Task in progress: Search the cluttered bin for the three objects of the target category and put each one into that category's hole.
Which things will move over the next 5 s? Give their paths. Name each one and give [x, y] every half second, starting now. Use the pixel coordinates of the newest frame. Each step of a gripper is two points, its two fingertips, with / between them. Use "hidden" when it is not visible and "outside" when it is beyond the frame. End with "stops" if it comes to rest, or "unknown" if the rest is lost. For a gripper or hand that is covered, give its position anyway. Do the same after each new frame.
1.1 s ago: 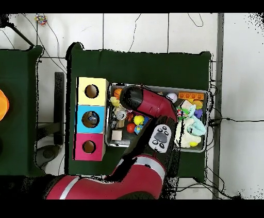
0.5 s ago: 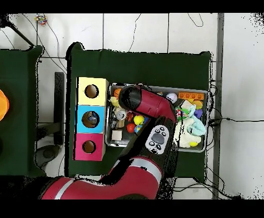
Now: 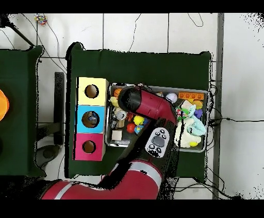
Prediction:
crumpled polka-dot wrapper: hidden hidden [162, 105] [159, 106] [157, 106] [156, 106] [156, 105] [157, 105] [161, 104] stops
gripper: [147, 89]/[151, 96] [153, 90]/[157, 97] [156, 100]/[159, 106] [149, 105]/[153, 112] [149, 107]/[153, 113] [148, 107]/[152, 113] [147, 109]/[151, 115] [151, 108]/[155, 115] [159, 106]/[163, 112] [161, 100]/[165, 107] [154, 97]/[159, 104]

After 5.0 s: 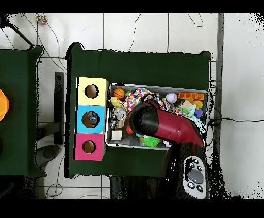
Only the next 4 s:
gripper: [154, 97]/[159, 104] [145, 98]/[151, 105] [142, 99]/[147, 105] [141, 98]/[146, 104] [136, 96]/[141, 102] [135, 94]/[140, 100] [134, 95]/[140, 100] [138, 97]/[138, 97] [140, 96]/[140, 96]

